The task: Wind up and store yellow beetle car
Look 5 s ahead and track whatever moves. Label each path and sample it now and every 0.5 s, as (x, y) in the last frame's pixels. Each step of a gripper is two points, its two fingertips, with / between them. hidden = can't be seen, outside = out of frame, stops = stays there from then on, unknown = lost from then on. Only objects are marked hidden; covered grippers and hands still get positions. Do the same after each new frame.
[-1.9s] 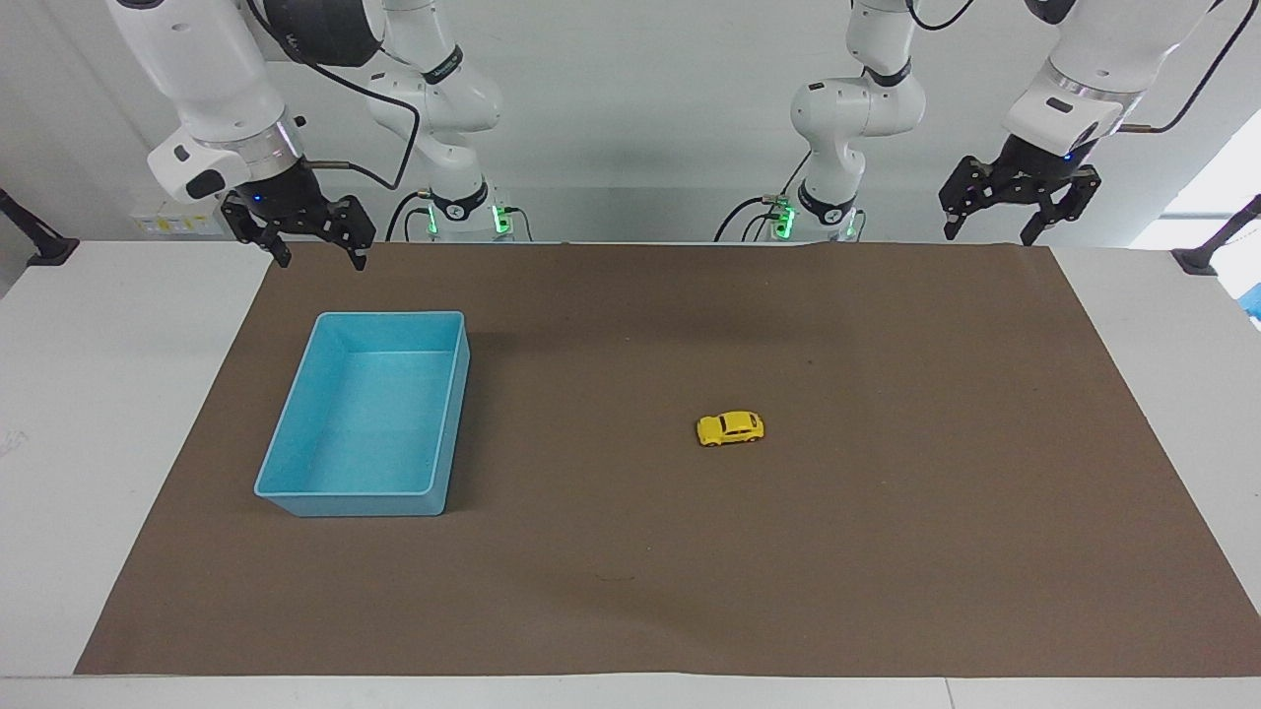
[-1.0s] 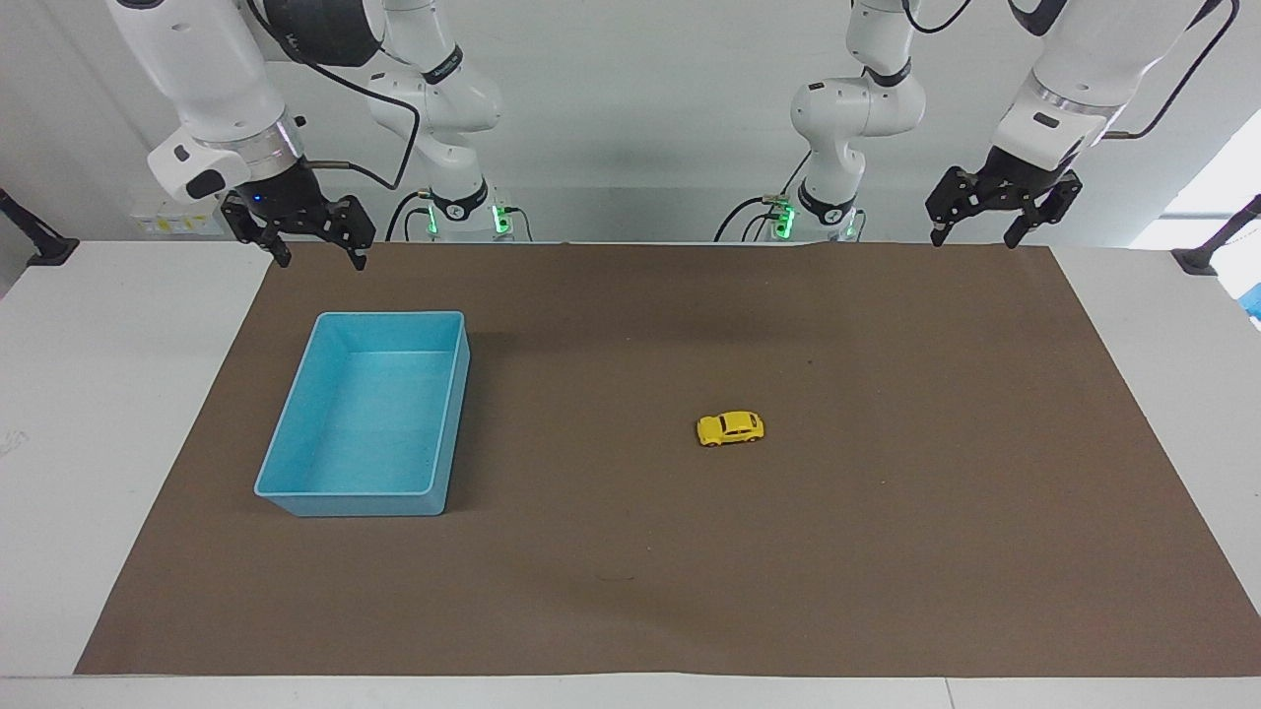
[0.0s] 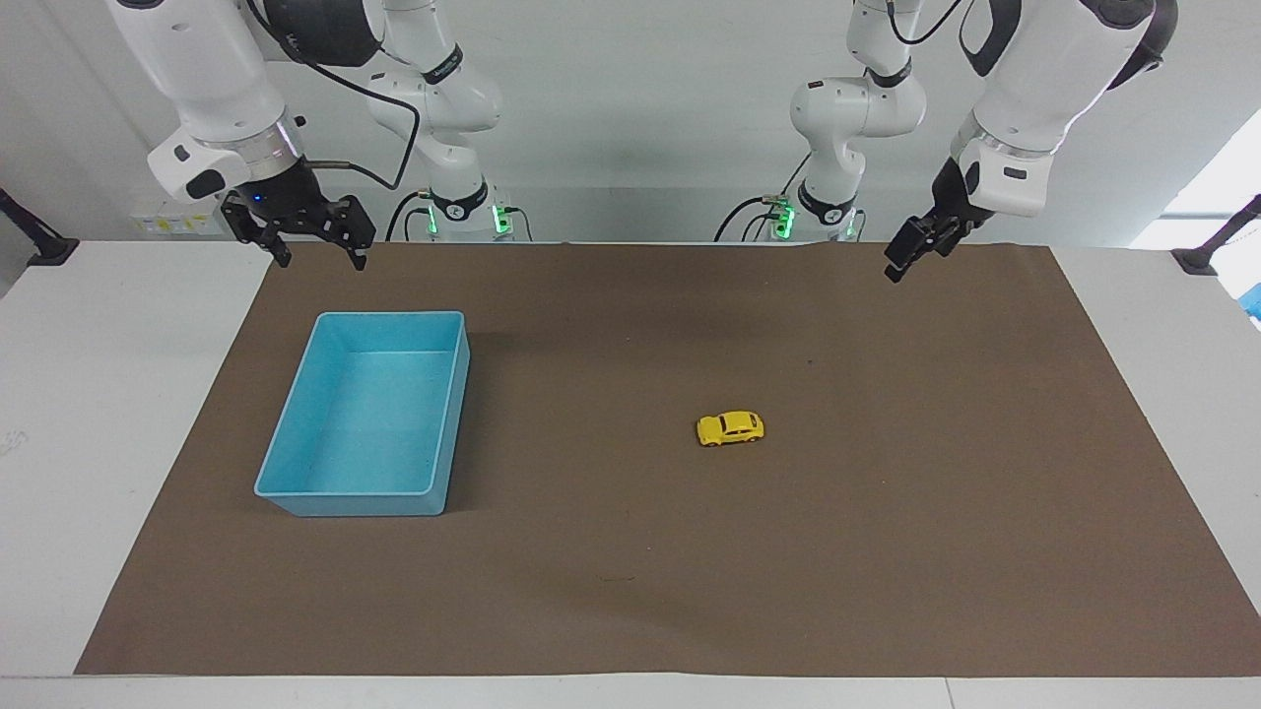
yellow beetle toy car: (731, 427) (731, 427) (731, 427) (731, 427) (731, 427) (731, 427) (727, 429) (728, 427) (764, 430) (812, 435) (795, 435)
robot's left gripper: (897, 276)/(942, 252) (864, 310)/(881, 270) (820, 356)/(811, 308) (754, 403)/(740, 356) (758, 434)/(737, 389) (754, 450)/(732, 408) (743, 442)/(734, 420) (740, 441)/(734, 420) (779, 444)/(772, 422) (827, 449)/(821, 427) (834, 458)/(823, 420)

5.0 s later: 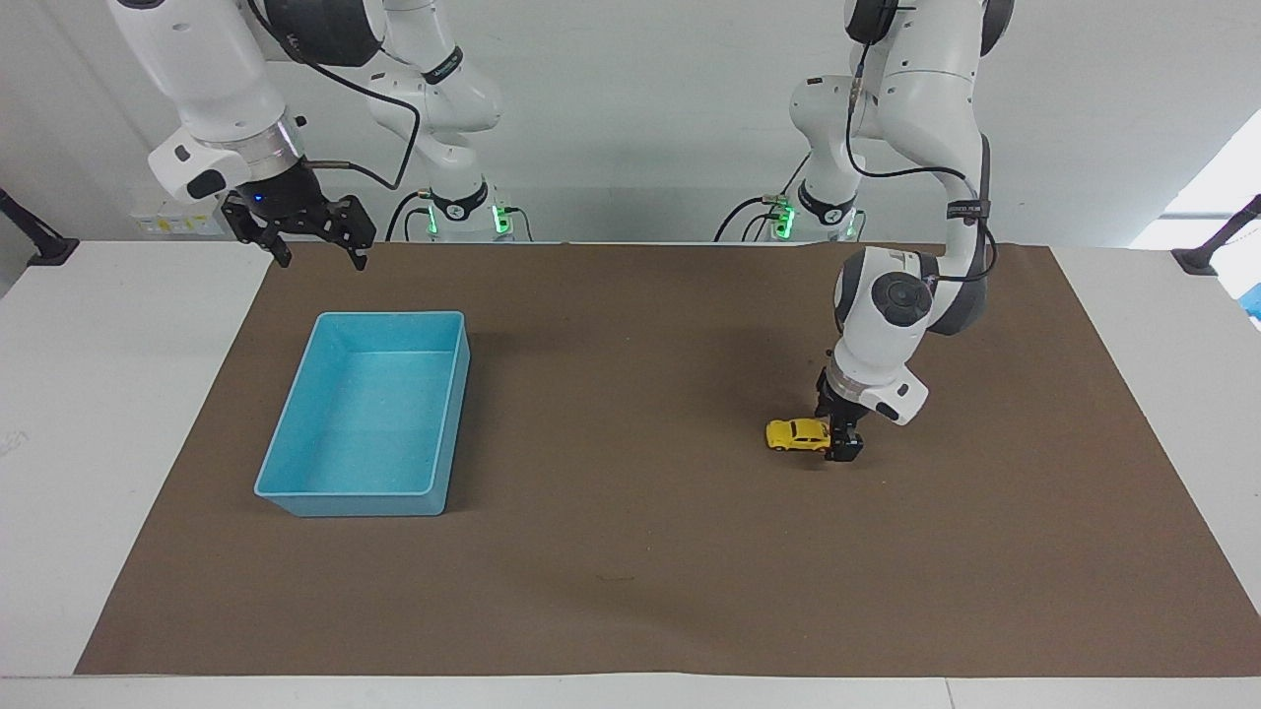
yellow beetle toy car: (800, 435) (621, 435) (520, 439) (500, 441) stops
robot's left gripper: (834, 458)/(823, 420) (838, 463)/(825, 416) (846, 459)/(838, 411) (853, 443)/(859, 396) (870, 411)/(900, 375) (880, 378)/(935, 361) (906, 349)/(969, 344) (917, 319)/(984, 315) (925, 280)/(995, 280) (928, 276)/(998, 275) (925, 254)/(993, 252)
robot's right gripper: (288, 261)/(358, 264) (288, 261)/(358, 264) (288, 261)/(358, 264) (288, 261)/(358, 264) (288, 261)/(358, 264) (286, 258)/(356, 261) (283, 248)/(352, 253) (288, 246)/(354, 258) (307, 241)/(362, 267) (353, 235)/(390, 273) (406, 247)/(421, 293)

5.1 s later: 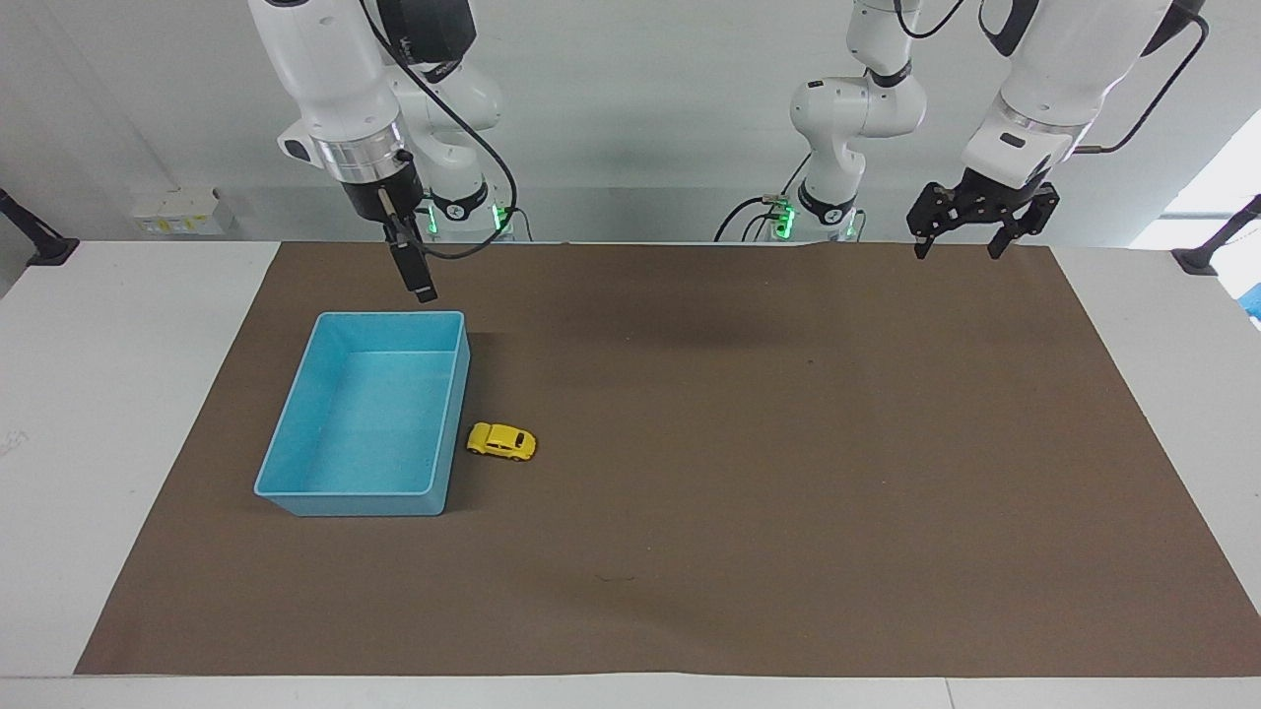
yellow beetle toy car: (500, 441) (500, 441) (500, 441) (500, 441) (500, 441) (500, 441) (500, 441) (499, 436) (501, 422) (516, 396) (535, 378)
robot's right gripper: (414, 251)/(427, 297) (447, 298)/(450, 349) (477, 355)/(472, 408) (490, 381)/(481, 430) (505, 400)/(497, 448) (511, 420)/(503, 467) (509, 422)/(502, 466) (508, 430)/(504, 456) (505, 415)/(501, 442) (519, 385)/(520, 411) (543, 367)/(550, 392)

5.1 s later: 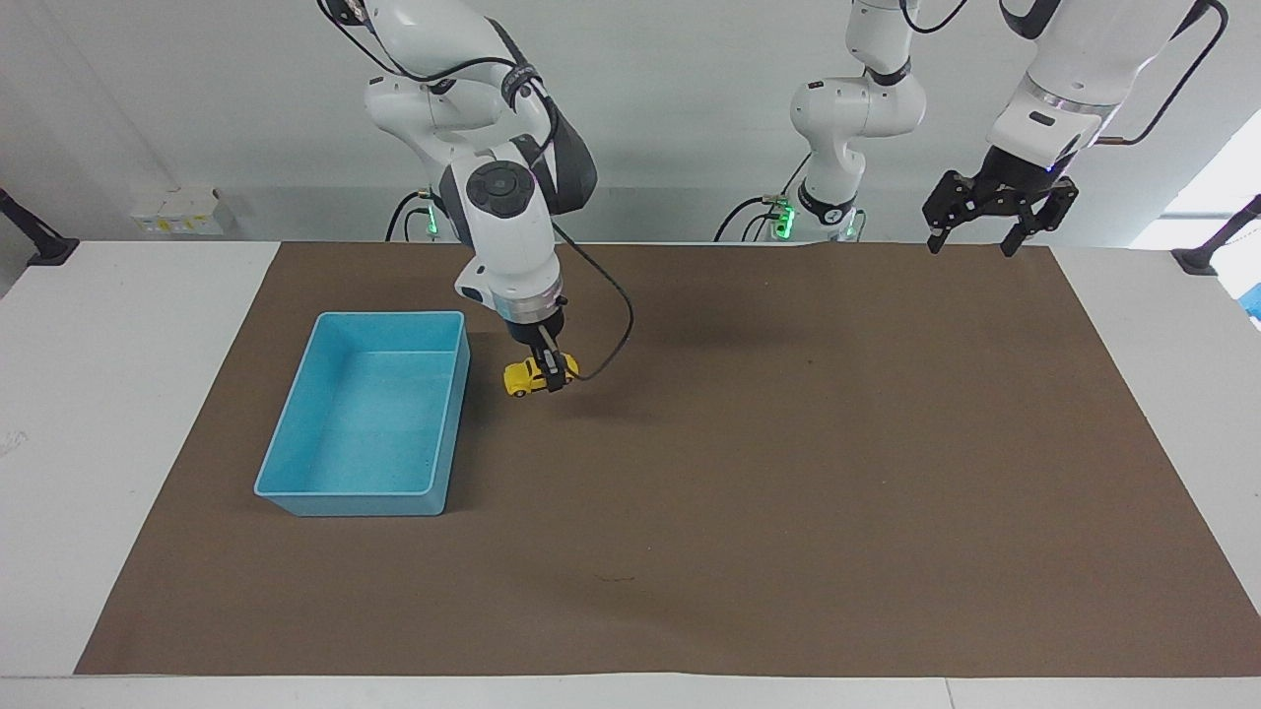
yellow beetle toy car: (540, 374) (500, 374) (450, 383) (387, 389) (355, 392) (369, 395) (382, 405) (391, 412) stops
robot's right gripper: (543, 363)/(552, 388) (503, 362)/(519, 384) (450, 368)/(471, 387) (385, 374)/(411, 386) (345, 381)/(376, 383) (357, 386)/(388, 384) (372, 399)/(402, 397) (377, 404)/(408, 402) (348, 397)/(404, 394) (331, 381)/(392, 379) (305, 339)/(373, 340)

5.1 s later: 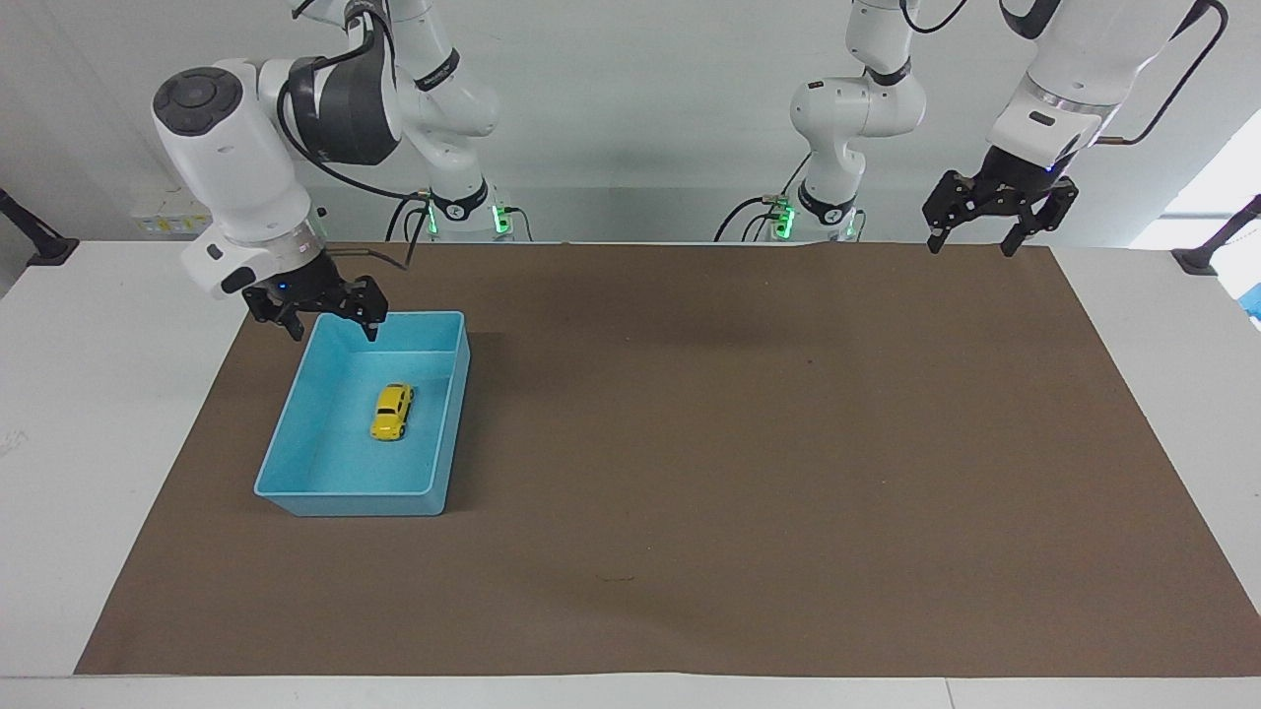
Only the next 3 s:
robot's right gripper: (302, 335)/(371, 336) (294, 311)/(365, 313) (306, 311)/(377, 312) (300, 305)/(370, 306) (297, 287)/(368, 287) stops

